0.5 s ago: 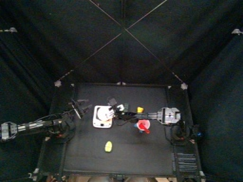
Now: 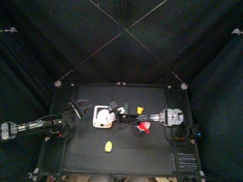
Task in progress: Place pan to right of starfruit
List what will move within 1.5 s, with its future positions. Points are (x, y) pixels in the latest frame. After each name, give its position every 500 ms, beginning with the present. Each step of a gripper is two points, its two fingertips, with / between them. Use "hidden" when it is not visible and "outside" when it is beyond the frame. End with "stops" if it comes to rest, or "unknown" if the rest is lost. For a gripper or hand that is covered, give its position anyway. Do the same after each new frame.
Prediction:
white pan: (105, 117) (111, 134) (124, 144) (131, 150)
robot's right gripper: (107, 114)/(108, 113) (113, 127)/(114, 126) (127, 137)/(128, 136) (133, 145)/(133, 144)

